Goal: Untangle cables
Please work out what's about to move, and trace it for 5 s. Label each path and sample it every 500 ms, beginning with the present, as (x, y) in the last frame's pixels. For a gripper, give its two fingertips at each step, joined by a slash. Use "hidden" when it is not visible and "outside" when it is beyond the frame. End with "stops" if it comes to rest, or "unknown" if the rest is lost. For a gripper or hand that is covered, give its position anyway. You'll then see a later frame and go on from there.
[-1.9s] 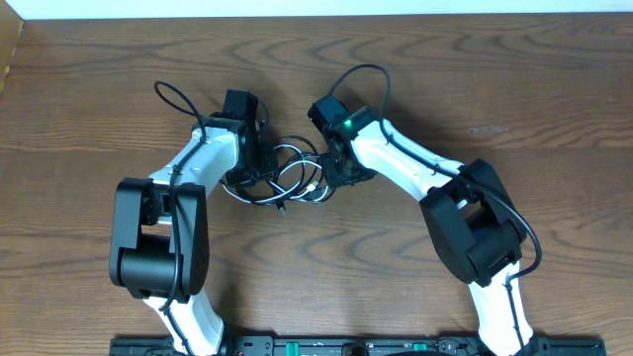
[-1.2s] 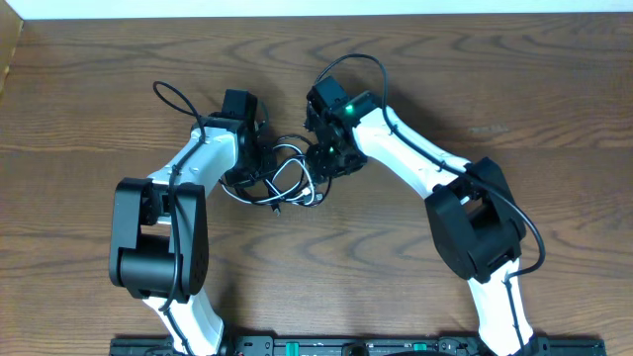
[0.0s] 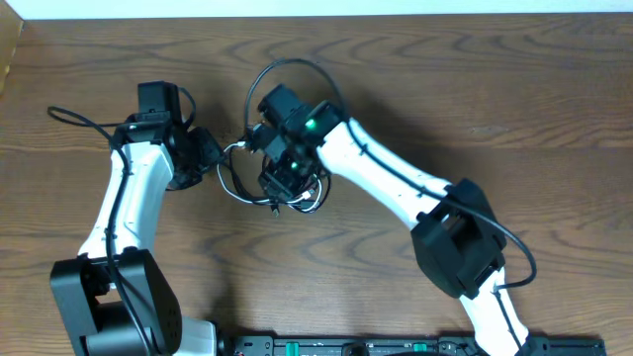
white cable: (277, 182) (277, 182) (275, 184) (276, 185) (276, 185) (276, 185) (277, 184) (275, 185) (269, 188) stops
long black cable: (272, 178) (272, 178) (269, 179) (269, 181) (269, 181) (269, 181) (269, 181) (268, 181) (263, 184) stops
black USB cable: (276, 175) (276, 175) (273, 176) (274, 178) (274, 178) (274, 178) (274, 178) (272, 179) (267, 182) stops
robot's right gripper: (268, 196)/(284, 176) (305, 181)/(324, 170) (315, 180)/(315, 180) (309, 178)/(319, 174) (303, 176)/(319, 168) (307, 166)/(317, 161) (316, 176)/(323, 173) (311, 176)/(321, 171) (308, 181)/(315, 177) stops

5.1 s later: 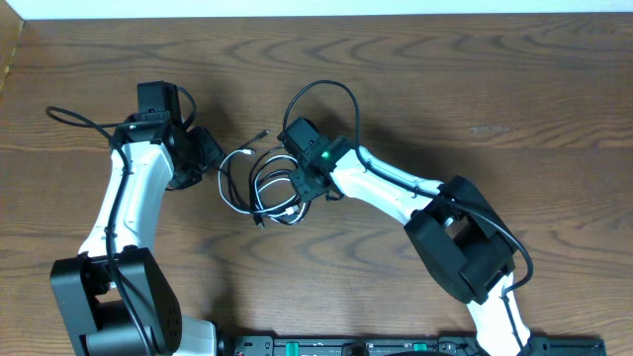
white cable: (267, 191) (285, 191) (303, 191) (321, 191) stops
long black cable: (260, 187) (279, 188) (298, 188) (316, 189) stops
black USB cable: (265, 185) (284, 184) (302, 182) (320, 181) stops
robot's left gripper: (195, 170)/(217, 153) (195, 170)/(217, 154) (195, 170)/(217, 154) (209, 163)/(232, 149) stops
robot's right gripper: (305, 185)/(313, 181) (306, 168)/(306, 168) (300, 116)/(300, 116) (313, 102)/(325, 95) (359, 141)/(378, 133) (360, 181)/(372, 177) (359, 198)/(368, 194) (362, 196)/(369, 194) (363, 199)/(370, 196) (366, 193)/(373, 191) (362, 198)/(365, 197)

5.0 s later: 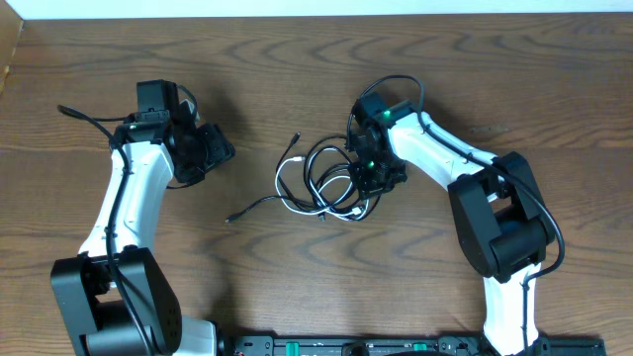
white cable: (321, 191) (320, 191) (316, 192) (304, 196) (305, 188) (295, 133) (305, 150) (311, 145) (313, 119) (319, 112) (333, 107)
long black cable: (316, 189) (316, 189) (313, 190) (302, 195) (302, 188) (284, 154) (304, 182) (318, 188) (318, 181) stops
black USB cable: (320, 181) (319, 181) (316, 182) (307, 186) (307, 181) (296, 139) (311, 167) (317, 176) (315, 169) (315, 166) (317, 164)
robot's right gripper: (362, 198)/(365, 197) (364, 198)/(364, 198) (339, 204)/(339, 204) (323, 202)/(324, 202) (317, 180)/(317, 180) (288, 108)/(288, 108) (293, 93)/(293, 93) (298, 85)/(298, 85) (297, 33)/(297, 33) outside outside

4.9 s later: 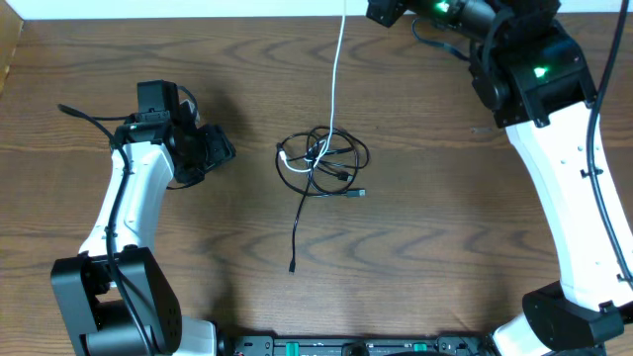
white cable: (327, 104) (357, 122) (387, 139) (414, 155) (431, 163) (448, 171) (455, 171) (445, 162) (437, 145) (423, 131) (416, 127)
long black cable: (319, 176) (321, 177) (323, 178) (327, 179) (339, 179) (351, 178) (358, 178) stops
black USB cable: (318, 164) (317, 165) (317, 166) (319, 166) (330, 166) (341, 166) (347, 166) stops
robot's right gripper: outside outside (440, 31)/(440, 31) (522, 75)/(522, 75) (603, 104)/(603, 104) (579, 132)/(579, 132) (574, 117)/(574, 117) (533, 110)/(577, 131) (536, 76)/(583, 97) (511, 70)/(558, 87) (438, 107)/(478, 124)

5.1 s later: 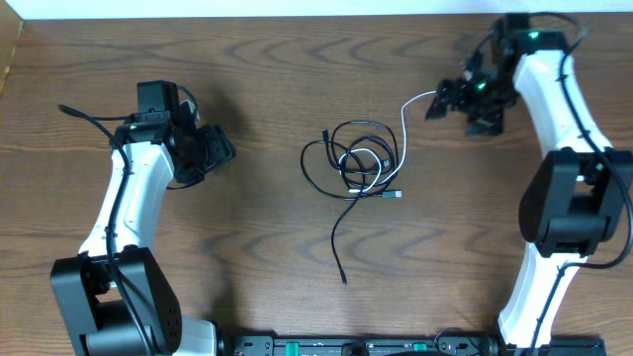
white cable: (415, 127) (415, 127) (415, 127) (415, 127) (412, 126) (398, 125) (409, 102) (430, 94) (409, 86) stops
long black cable: (358, 178) (358, 178) (358, 178) (358, 178) (359, 177) (364, 172) (385, 163) (396, 168) (370, 160) (368, 156) (373, 153)
black USB cable: (347, 166) (347, 166) (347, 166) (347, 166) (348, 165) (354, 162) (383, 148) (404, 154) (384, 152) (383, 147) (387, 146)
robot's left gripper: (208, 163)/(233, 148) (208, 163)/(233, 149) (208, 163)/(233, 148) (208, 163)/(233, 148) (208, 163)/(233, 149) (208, 163)/(233, 149) (208, 163)/(233, 149) (208, 163)/(233, 149) (208, 163)/(233, 148) (269, 146)/(289, 145) (335, 155)/(352, 163)
robot's right gripper: (427, 117)/(464, 131) (388, 157)/(412, 162) (393, 153)/(407, 155) (396, 153)/(402, 155) (399, 155)/(399, 155) (393, 129)/(393, 129) (408, 56)/(408, 56) (420, 3)/(420, 3) (399, 9)/(399, 9) stops

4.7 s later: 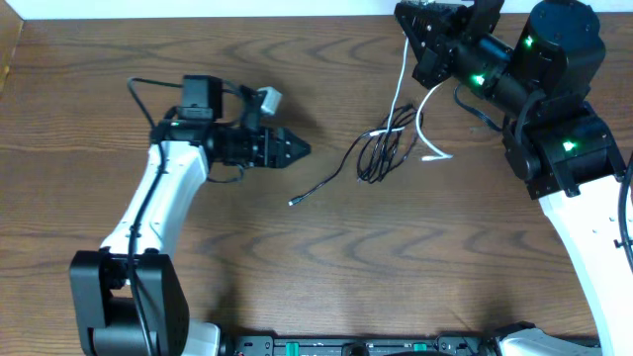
white cable: (410, 91) (409, 91) (407, 91) (409, 87) (405, 88) (390, 98) (373, 109) (368, 117) stops
long black cable: (371, 154) (375, 153) (379, 152) (379, 150) (367, 149) (333, 148) (295, 147) (283, 147) (298, 150) stops
black USB cable: (386, 145) (388, 146) (389, 146) (389, 145) (376, 143) (342, 144) (303, 146) (292, 147) (305, 150) stops
robot's left gripper: (294, 146)/(312, 149) (353, 159)/(372, 167) (368, 148)/(392, 154) (368, 144)/(394, 148) (372, 153)/(374, 153) (302, 147)/(304, 147) (258, 145)/(274, 145) (263, 145)/(277, 145) (291, 149)/(292, 149) (287, 147)/(288, 148) (280, 146)/(283, 147)
robot's right gripper: (395, 11)/(395, 11) (395, 11)/(395, 11) (391, 14)/(391, 14) (390, 15)/(390, 15) (390, 15)/(390, 15) (460, 26)/(460, 26) (534, 60)/(534, 60) (508, 76)/(508, 76) (446, 94)/(457, 97) (366, 124)/(384, 124) (317, 122)/(333, 119)

